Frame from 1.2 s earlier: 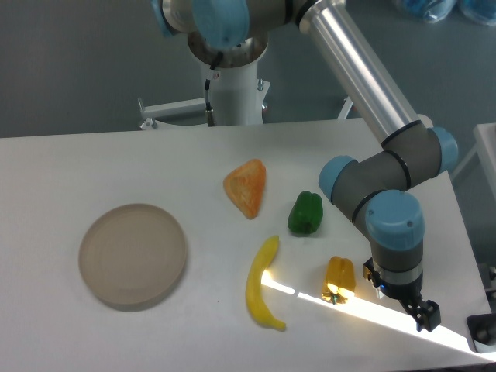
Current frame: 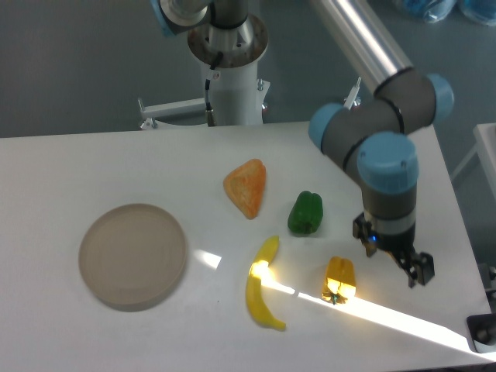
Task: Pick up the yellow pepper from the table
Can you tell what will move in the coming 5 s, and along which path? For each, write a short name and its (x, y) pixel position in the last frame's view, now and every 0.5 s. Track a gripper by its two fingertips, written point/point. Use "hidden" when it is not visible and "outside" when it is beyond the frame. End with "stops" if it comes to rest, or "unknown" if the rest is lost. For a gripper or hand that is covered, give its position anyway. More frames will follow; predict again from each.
yellow pepper: (339, 280) (339, 280) (339, 280) (339, 280) (339, 280) (339, 280) (339, 280) (341, 281) (349, 279) (355, 264) (358, 242)
gripper: (413, 284)/(374, 256) (396, 246)/(351, 226) (390, 255)/(343, 245) (382, 270)/(337, 260) (372, 274)/(329, 263) (371, 276)/(328, 265) (364, 277)/(322, 266) (355, 278)/(332, 272) (358, 278)/(337, 273) (364, 253)/(341, 246) (369, 226)/(348, 216)

